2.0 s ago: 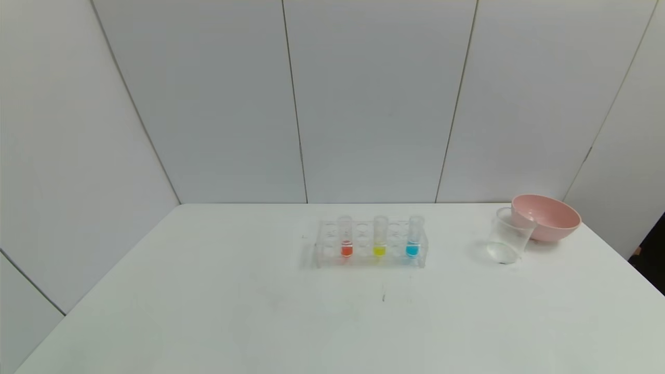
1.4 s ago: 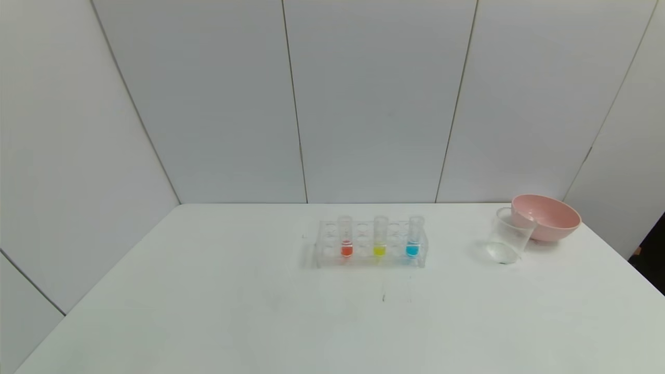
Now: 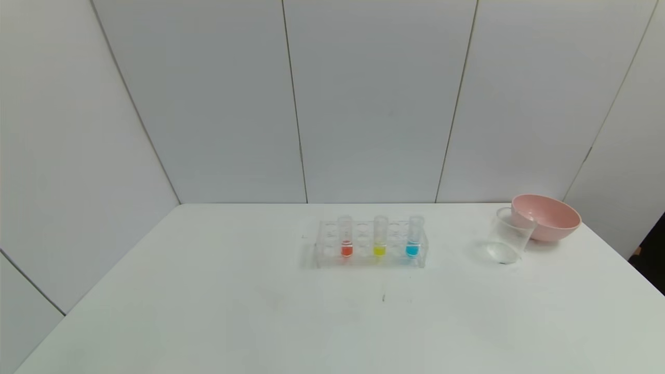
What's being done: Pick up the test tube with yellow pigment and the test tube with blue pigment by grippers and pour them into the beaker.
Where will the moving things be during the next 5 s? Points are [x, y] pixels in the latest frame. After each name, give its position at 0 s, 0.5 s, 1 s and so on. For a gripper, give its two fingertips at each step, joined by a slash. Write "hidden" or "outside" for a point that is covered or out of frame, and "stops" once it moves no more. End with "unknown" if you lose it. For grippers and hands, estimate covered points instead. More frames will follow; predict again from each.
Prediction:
robot's right gripper: outside [576, 251]/[641, 248] [484, 269]/[550, 263] [399, 272]/[465, 265] [352, 271]/[412, 264] [352, 251]/[402, 246] [356, 233]/[400, 229] [358, 228]/[401, 225] [357, 226]/[399, 223] [364, 226]/[398, 224] [375, 225]/[387, 224]

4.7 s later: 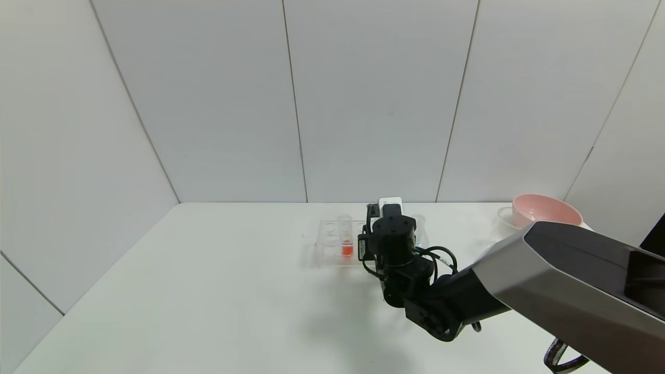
test tube with yellow pigment: hidden hidden hidden hidden hidden [413, 231] [491, 233] [565, 214] [578, 199] stops
robot's right gripper: [368, 226]/[393, 225] [374, 225]/[386, 224] [374, 218]/[386, 218] [374, 191]/[387, 191] [375, 194]/[389, 193] [393, 217]/[406, 212] [479, 228]/[486, 220] [558, 202]/[564, 194] [563, 191]/[569, 184] [562, 198]/[566, 190] [558, 201]/[561, 193]

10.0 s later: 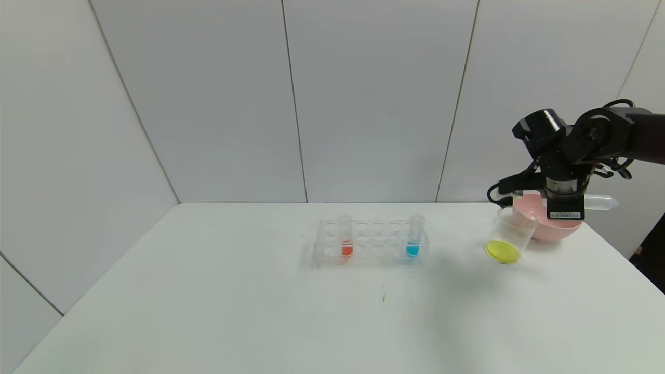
test tube with yellow pigment: [580, 203] [560, 196] [540, 189] [524, 180] [527, 160] [529, 159] [531, 172] [533, 184] [535, 198] [539, 212] [541, 214]
robot's right gripper: [565, 211]/[564, 198] [563, 211]/[562, 198] [545, 205]/[547, 193] [503, 173]/[512, 167] [509, 143]/[520, 141] [539, 156]/[551, 155] [544, 161]/[556, 161] [535, 168]/[545, 169] [528, 179]/[537, 180] [521, 173]/[546, 174] [502, 173]/[533, 176]

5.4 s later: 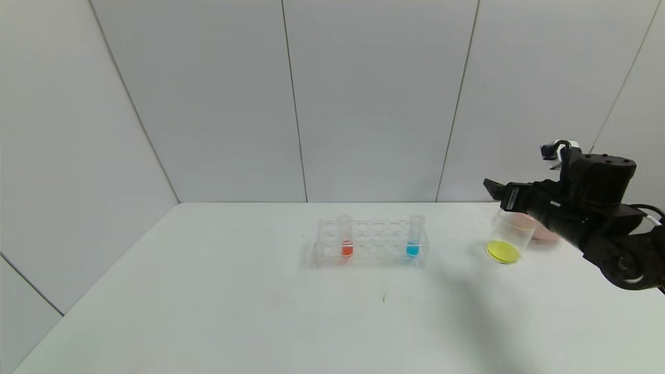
test tube with blue pigment: [415, 239] [415, 239] [415, 239] [415, 239] [415, 239] [415, 239] [415, 239] [415, 239] [415, 239] hidden [428, 204]
robot's right gripper: [490, 182]/[530, 186] [481, 212]/[531, 217] [436, 245]/[489, 244] [416, 248]/[466, 247] [400, 230]/[447, 229] [400, 222]/[444, 222] [397, 224]/[439, 223] [408, 225]/[425, 225] [412, 226]/[423, 225] [416, 213]/[428, 213] [422, 192]/[434, 192]

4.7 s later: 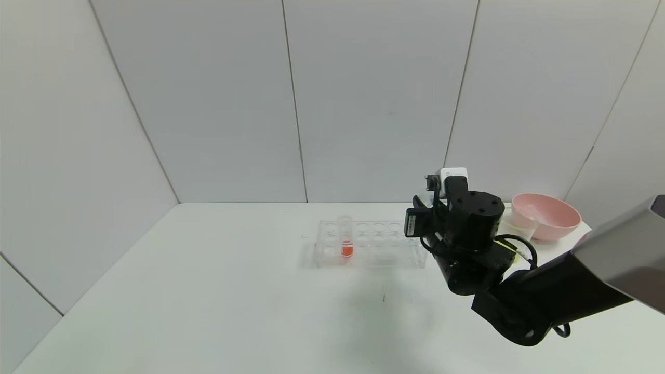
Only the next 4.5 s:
test tube with blue pigment: hidden [429, 204] [444, 204] [494, 214] [576, 217] [580, 211] [584, 205] [581, 203] [572, 203] [563, 204]
robot's right gripper: [419, 200]/[431, 199] [422, 190]/[434, 190] [436, 190]/[448, 190] [487, 202]/[497, 199] [569, 207]/[576, 203] [586, 207]/[591, 200] [584, 204]/[589, 197] [562, 194]/[566, 187] [554, 202]/[558, 194] [546, 204]/[549, 195]

